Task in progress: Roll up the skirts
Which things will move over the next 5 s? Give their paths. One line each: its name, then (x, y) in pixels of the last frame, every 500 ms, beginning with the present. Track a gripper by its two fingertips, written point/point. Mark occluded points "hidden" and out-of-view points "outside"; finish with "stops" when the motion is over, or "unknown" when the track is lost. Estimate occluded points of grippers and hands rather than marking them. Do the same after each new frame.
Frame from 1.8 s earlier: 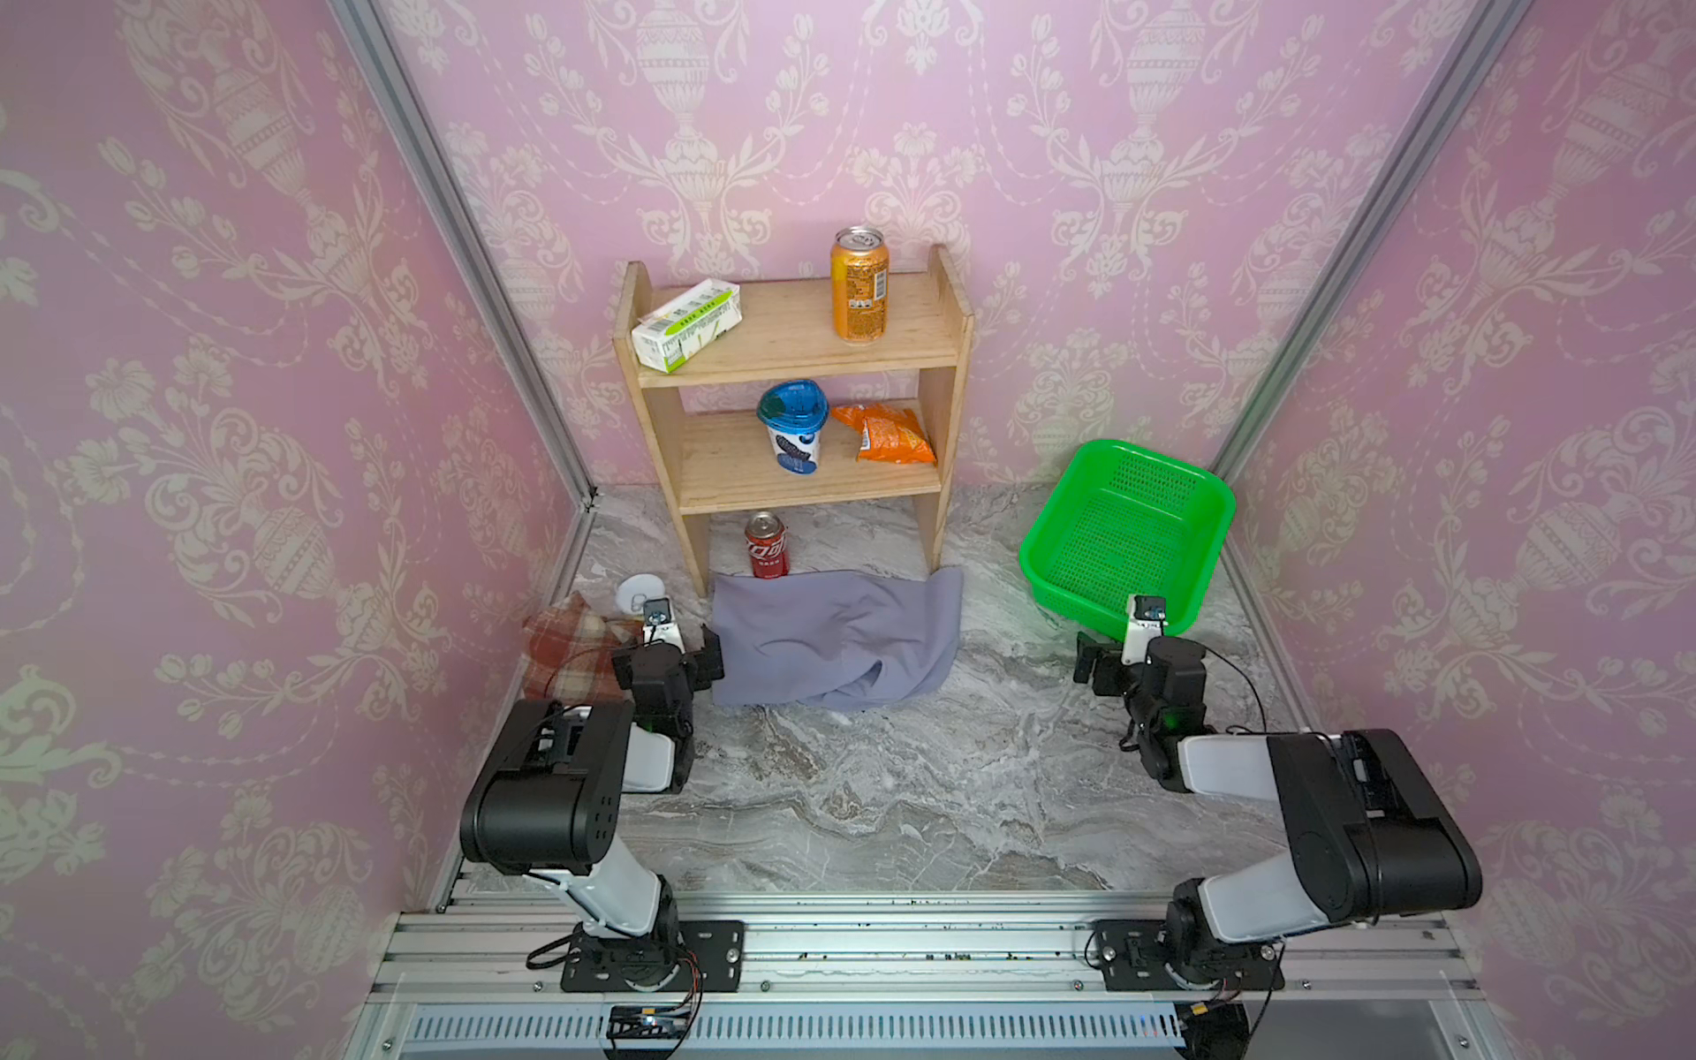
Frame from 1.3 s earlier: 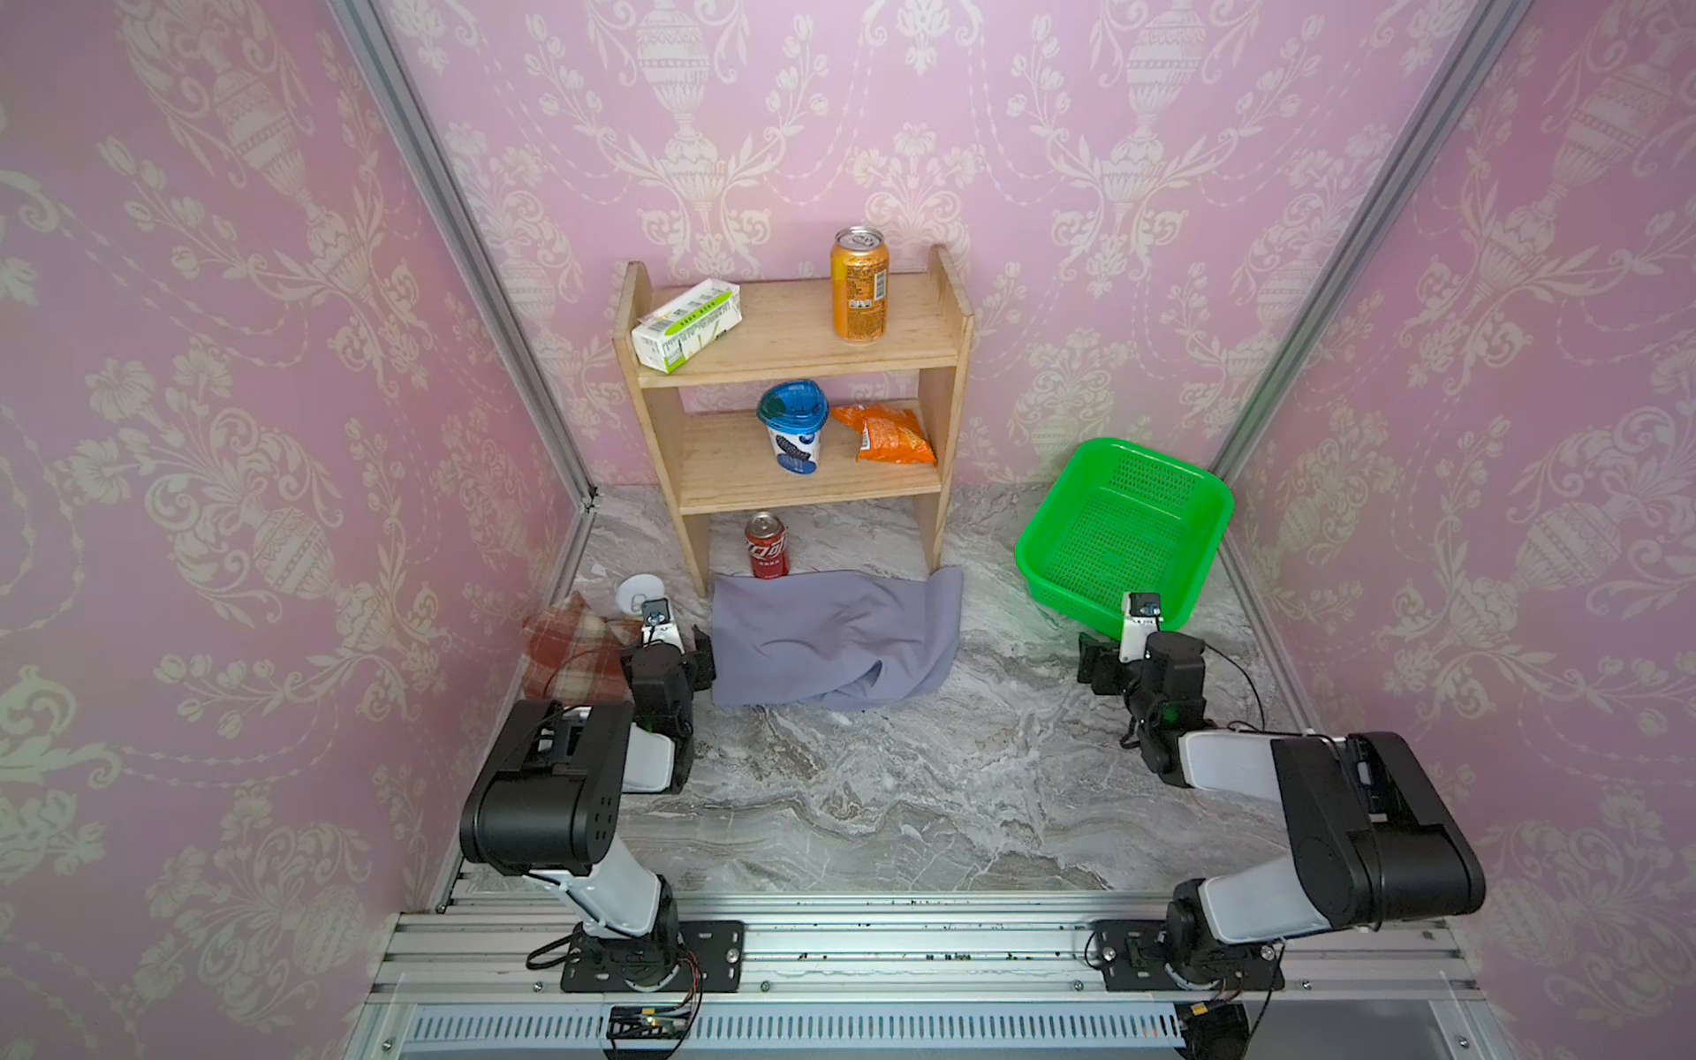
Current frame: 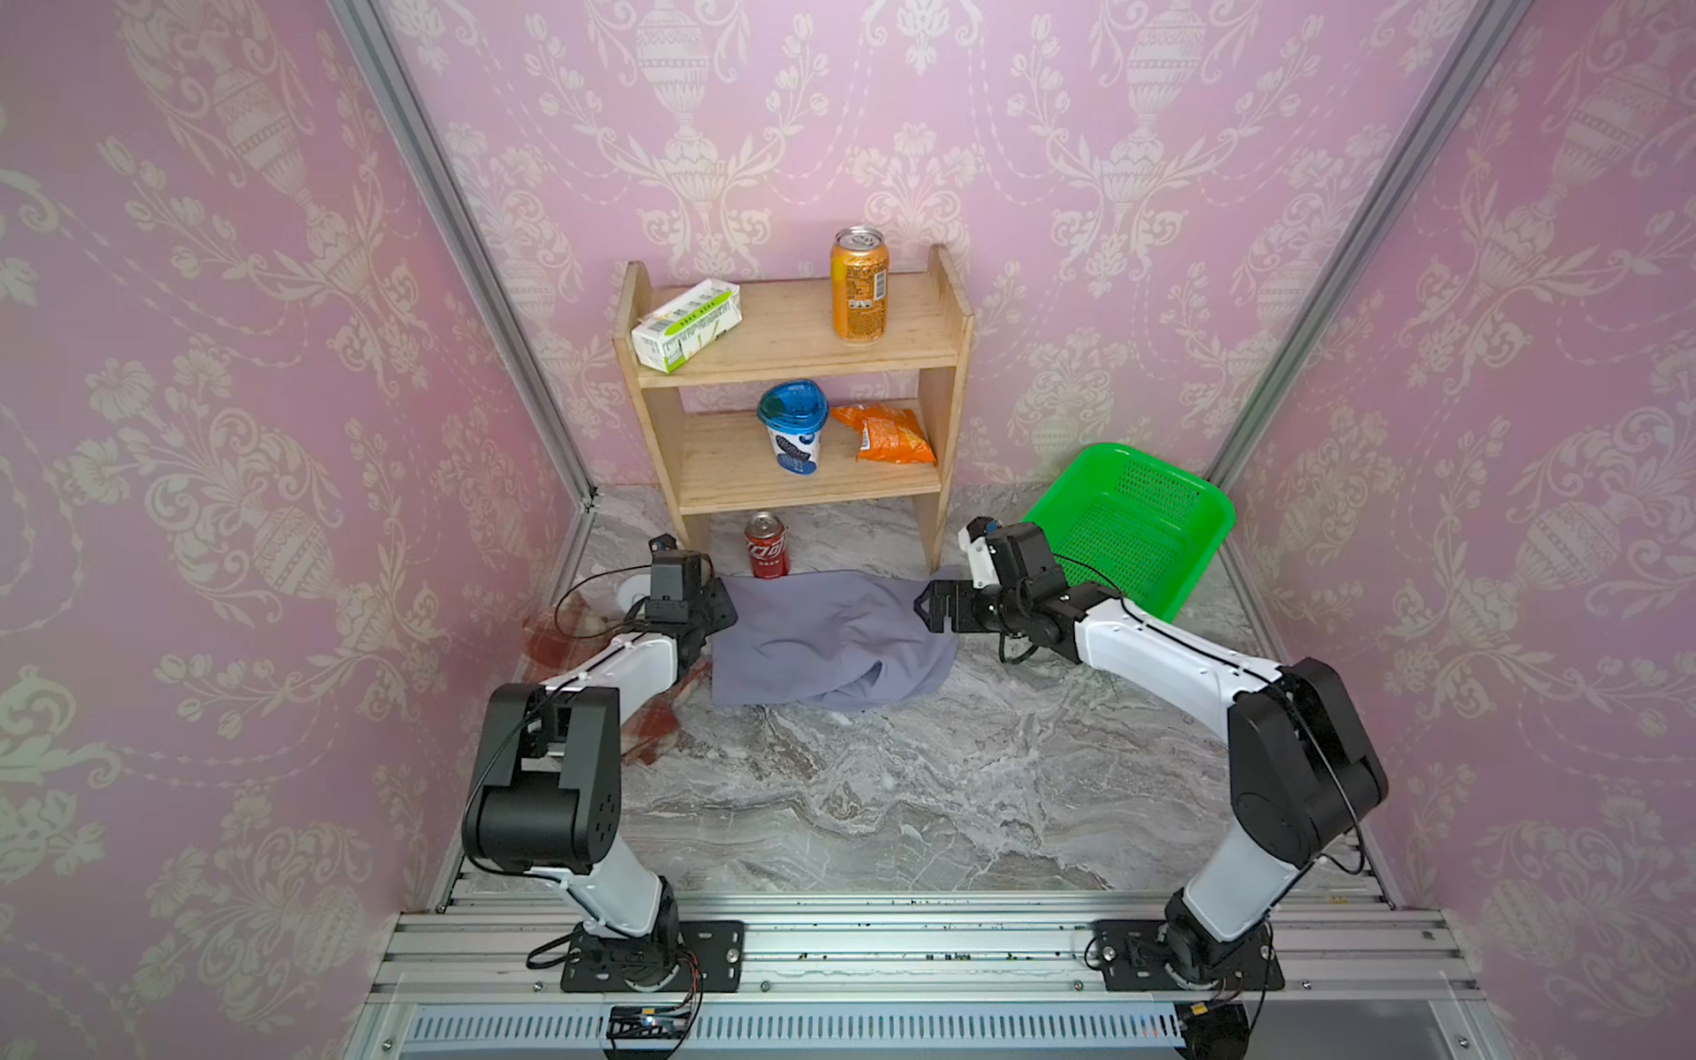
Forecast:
lavender skirt: (835, 639) (835, 642) (835, 646) (860, 648) (877, 659) (880, 667) (877, 668) stops
robot's left gripper: (693, 608)/(724, 595) (703, 619)/(737, 605) (725, 617)/(727, 616) (810, 580)/(812, 581) (975, 661)/(996, 680) (784, 618)/(825, 616) (713, 711)/(755, 686) (738, 671)/(769, 645) (760, 660)/(768, 652) (764, 639)/(766, 637) (764, 616)/(765, 614)
robot's right gripper: (917, 605)/(971, 604) (976, 595)/(1031, 608) (959, 602)/(1013, 610) (982, 595)/(1036, 602) (1031, 605)/(1088, 620) (997, 665)/(1046, 668) (973, 698)/(1019, 677) (963, 710)/(1007, 685) (959, 717)/(1004, 687) (945, 738)/(985, 695) (944, 717)/(951, 709)

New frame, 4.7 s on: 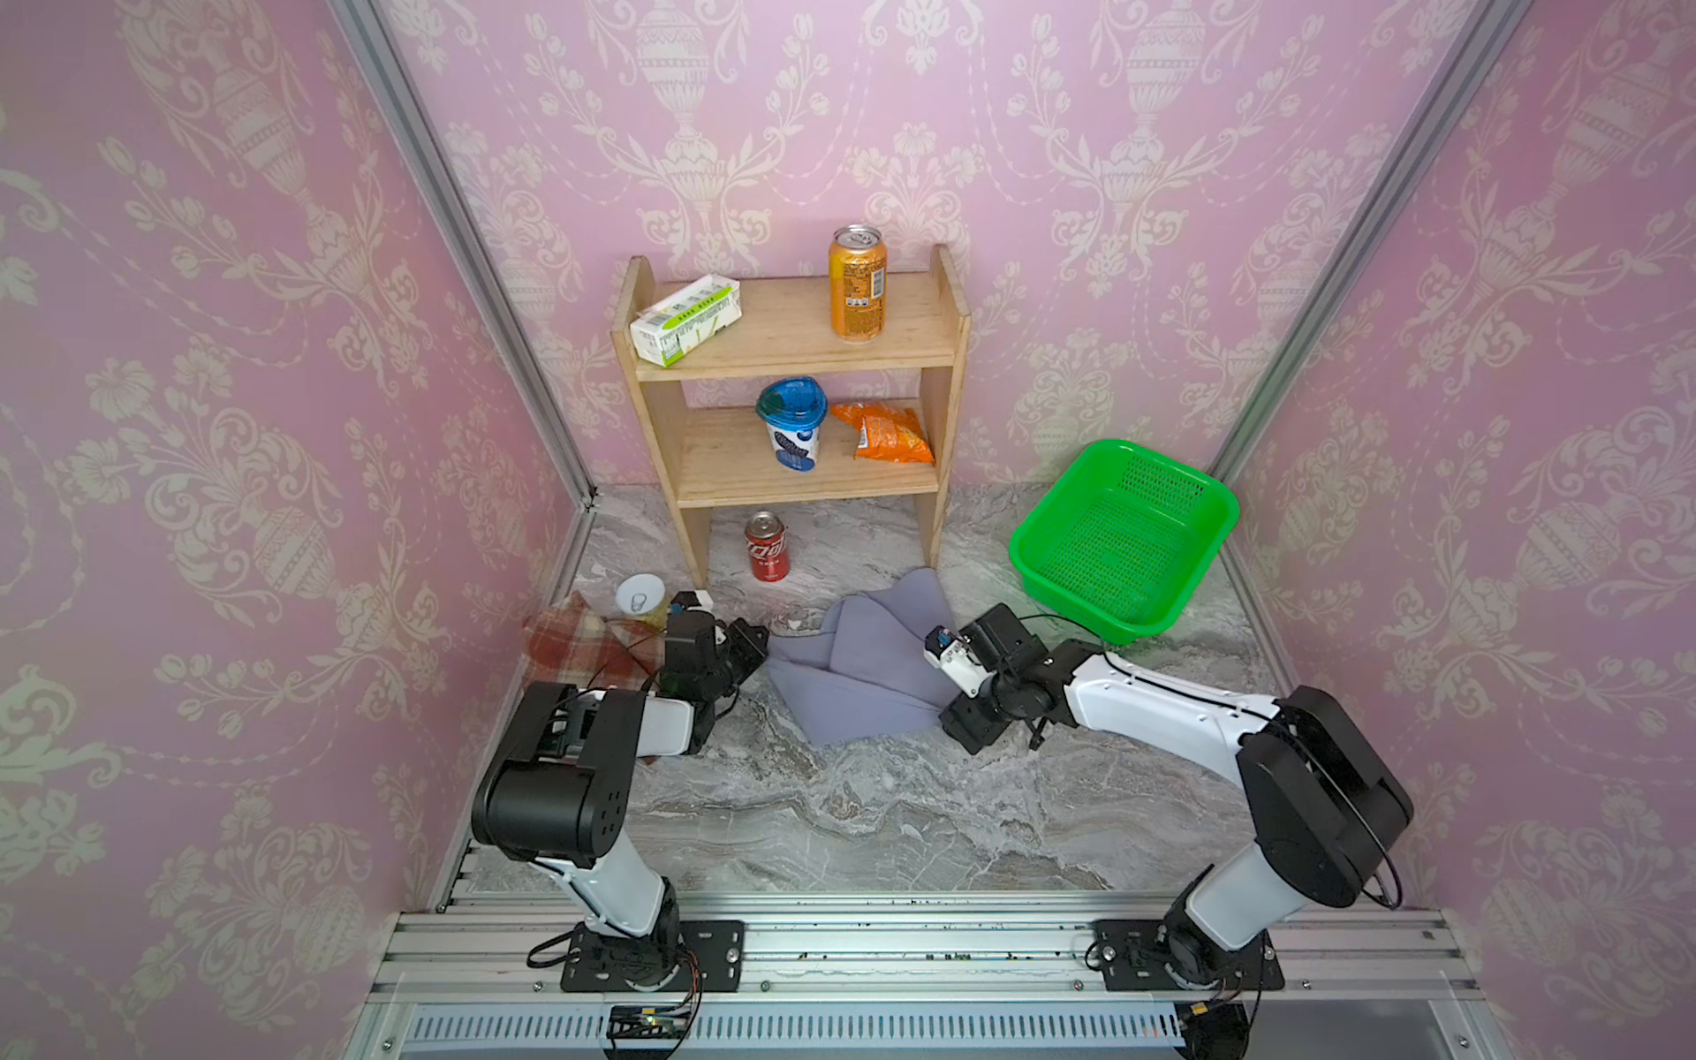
lavender skirt: (869, 665) (864, 657) (837, 617) (867, 567) (888, 543) (853, 715) (856, 731) (858, 710) (859, 697) stops
robot's left gripper: (764, 632)/(766, 631) (760, 610)/(762, 609) (709, 517)/(711, 516) (715, 478)/(718, 477) (730, 482)/(734, 481) (746, 711)/(749, 710) (733, 755)/(736, 754) (721, 695)/(724, 693) (698, 663)/(700, 661) (706, 637)/(709, 635) (678, 657)/(725, 628)
robot's right gripper: (946, 730)/(981, 692) (949, 704)/(950, 703) (989, 612)/(991, 610) (1010, 529)/(1012, 528) (1029, 523)/(1030, 522) (994, 795)/(995, 793) (978, 838)/(979, 836) (973, 684)/(974, 683) (936, 631)/(937, 630) (939, 614)/(940, 613) (938, 623)/(989, 605)

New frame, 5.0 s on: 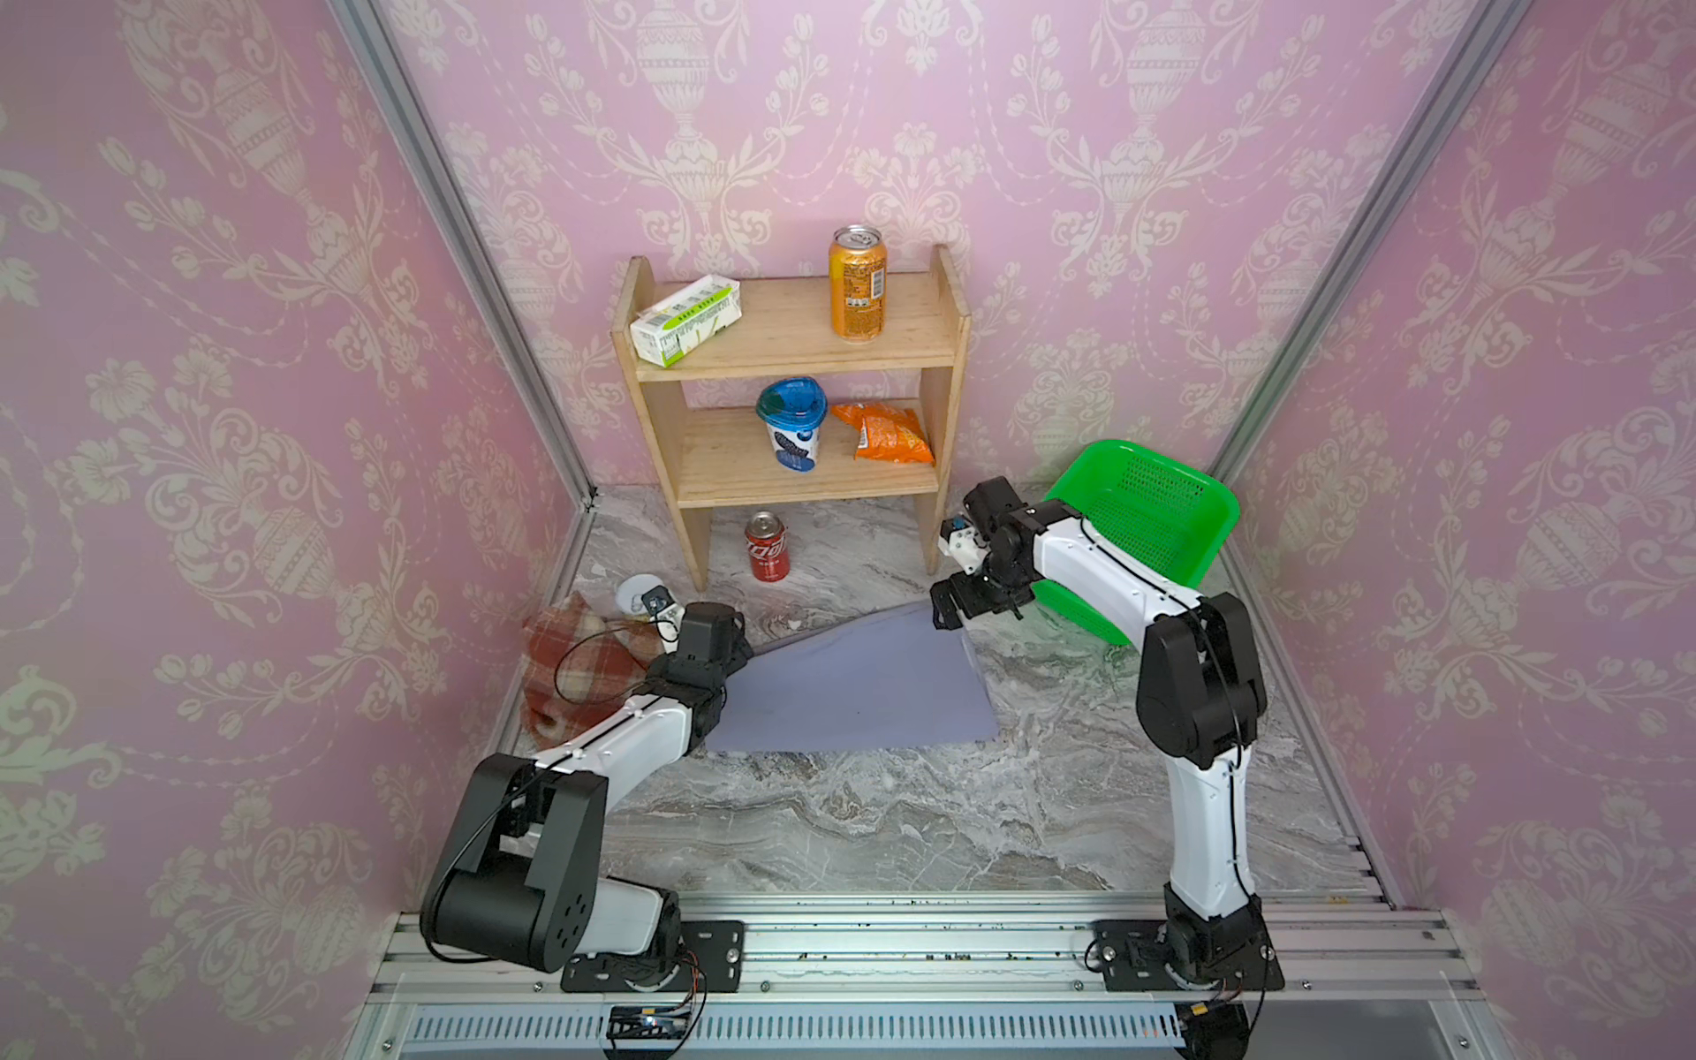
lavender skirt: (859, 684) (859, 684) (859, 684) (859, 684) (859, 684) (901, 700) stops
robot's left gripper: (678, 657)/(725, 628) (680, 655)/(716, 633) (693, 646)/(718, 631) (695, 646)/(718, 631) (695, 645)/(718, 632) (763, 654)/(798, 651) (907, 675)/(947, 742) (979, 741)/(981, 780) (989, 768)/(986, 824) (1010, 771)/(1008, 813) (1020, 775)/(1020, 812)
robot's right gripper: (938, 623)/(989, 605) (940, 634)/(988, 629) (931, 614)/(971, 612) (926, 614)/(965, 614) (936, 620)/(944, 620) (989, 645)/(991, 645) (1011, 650)/(1061, 666) (1092, 599)/(1114, 618) (1093, 602)/(1124, 628) stops

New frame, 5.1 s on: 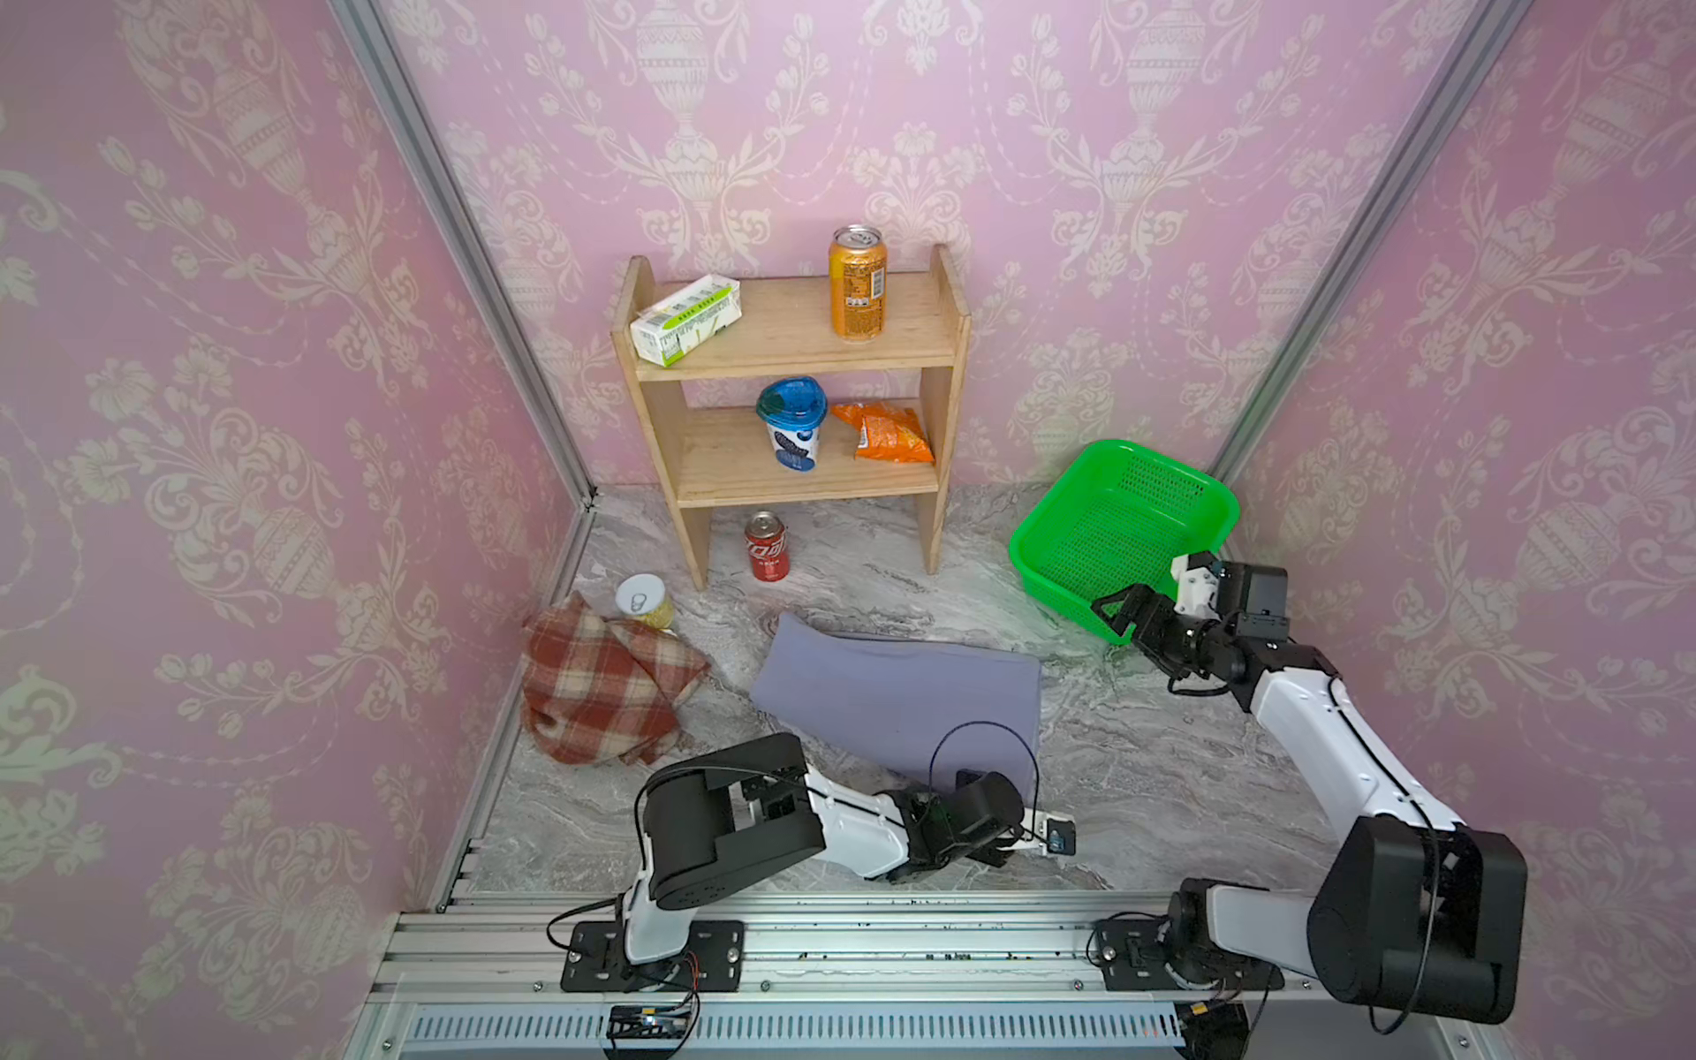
lavender skirt: (906, 710) (880, 686) (853, 686) (835, 688) (824, 691) (814, 694) (808, 692) (810, 693) (824, 696) (846, 691) (851, 672)
robot's left gripper: (1016, 794)/(1016, 803) (990, 719)/(992, 721) (895, 684)/(898, 684) (827, 722)/(830, 722) (803, 744)/(805, 743) (793, 751)/(795, 750) (807, 712)/(866, 723) (901, 717)/(936, 768) (887, 726)/(916, 778) (892, 717)/(918, 764) (897, 721)/(899, 725)
robot's right gripper: (1095, 605)/(1132, 636) (1082, 616)/(1116, 643) (1019, 641)/(1056, 660) (971, 681)/(1008, 695) (941, 717)/(978, 731) (913, 696)/(938, 708) (912, 692)/(915, 693) (914, 693)/(916, 695) (928, 682)/(931, 684) (952, 690)/(955, 692) (963, 680)/(984, 696)

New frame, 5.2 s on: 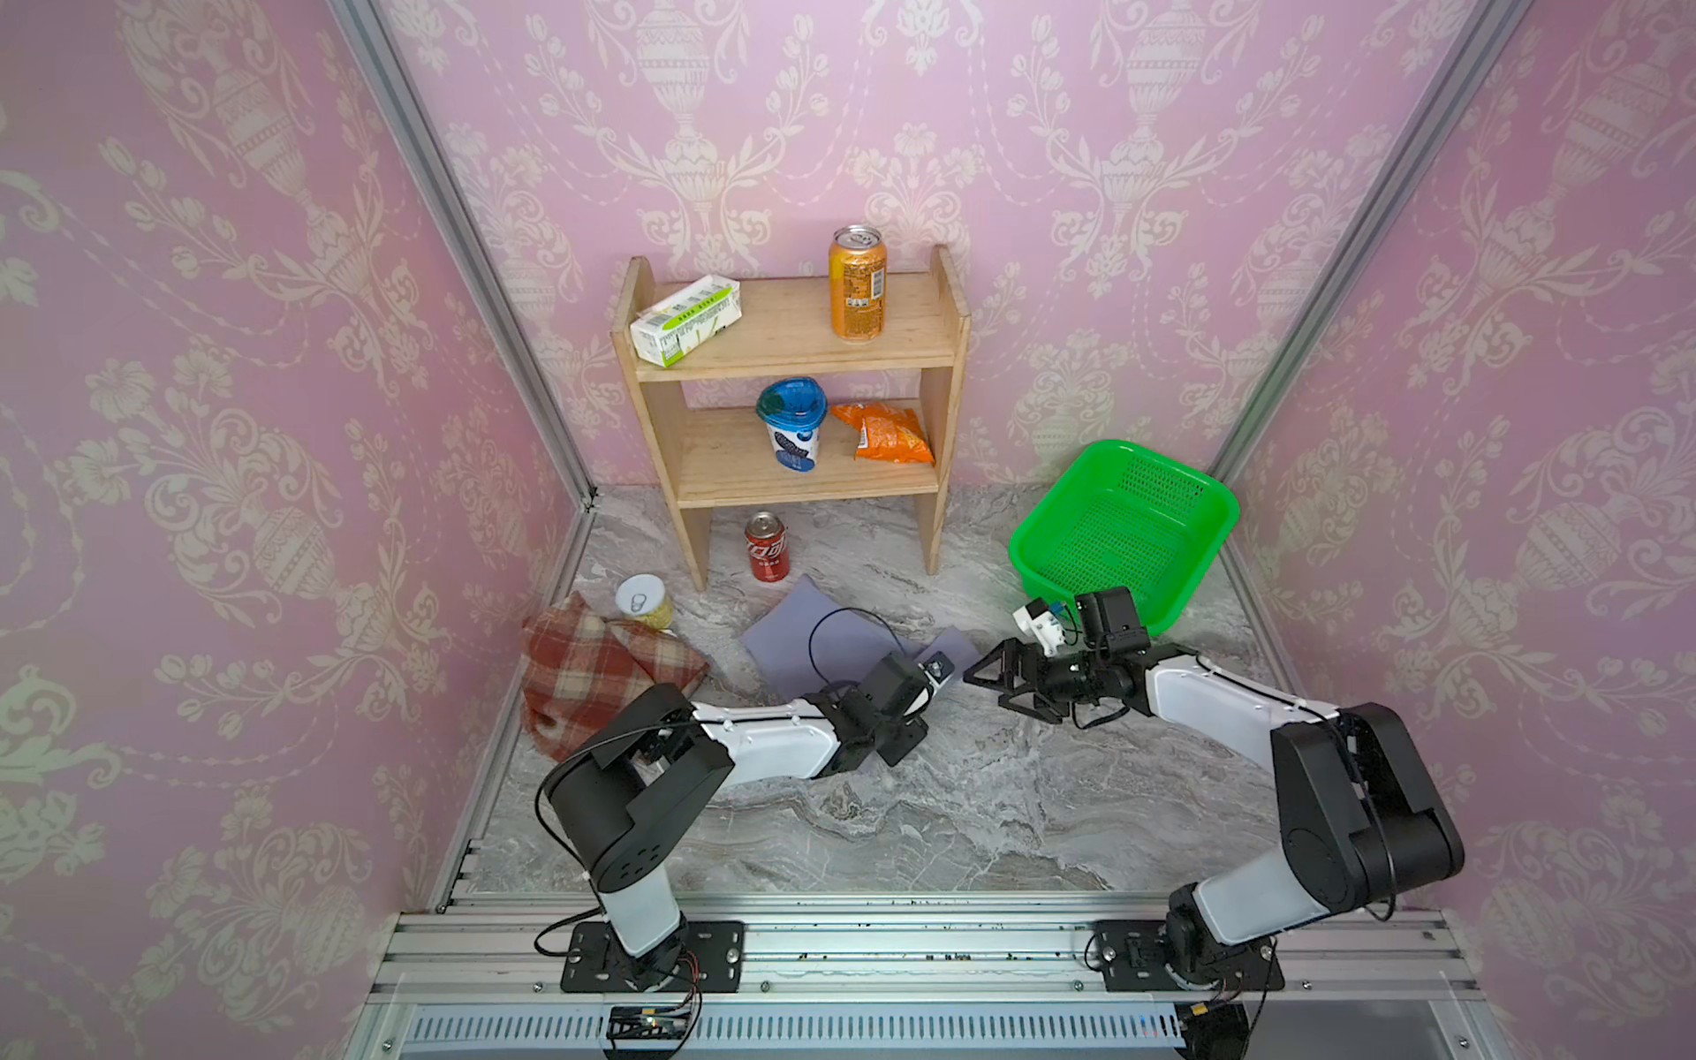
lavender skirt: (853, 665) (880, 660) (895, 651) (904, 647) (899, 647) (899, 647) (916, 640) (925, 633) (933, 623) (954, 633) (959, 639)
robot's left gripper: (904, 711)/(907, 714) (933, 703)/(936, 704) (952, 680)/(954, 680) (933, 679)/(954, 681) (920, 660)/(964, 714) (919, 676)/(955, 734) (926, 665)/(955, 712) (919, 687)/(925, 696) (933, 680)/(941, 687) (969, 684)/(976, 687) (978, 687)/(986, 687)
robot's right gripper: (964, 677)/(997, 701) (958, 686)/(987, 712) (944, 663)/(962, 683) (947, 667)/(949, 669) (950, 667)/(952, 669) (955, 667)/(957, 669) (962, 662)/(963, 664) (958, 652)/(979, 680) (974, 669)/(1001, 700) (972, 654)/(993, 685) (976, 659)/(989, 678)

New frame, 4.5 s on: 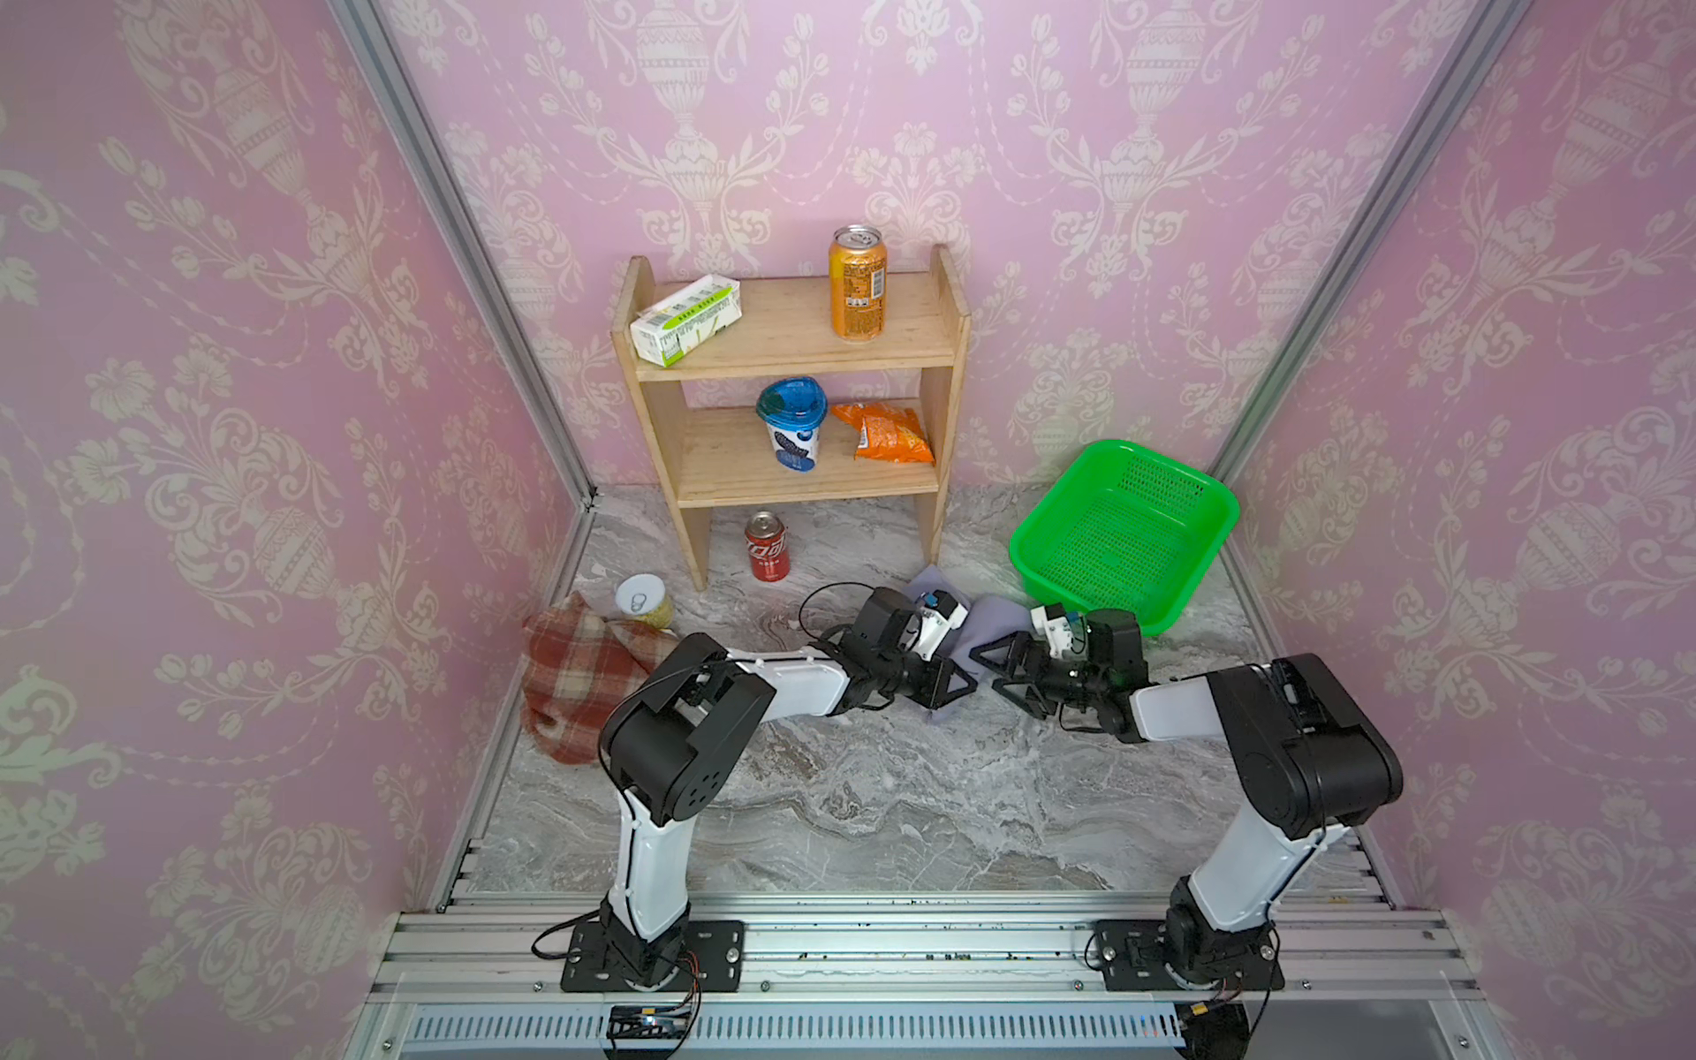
robot's left gripper: (969, 684)/(976, 687) (978, 687)/(986, 687) (937, 627)/(983, 659) (953, 673)/(982, 737) (955, 686)/(967, 717) (963, 702)/(966, 709) (969, 681)/(975, 685) (980, 692)/(985, 693) (959, 684)/(985, 692) (967, 682)/(1000, 743) (962, 682)/(989, 743)

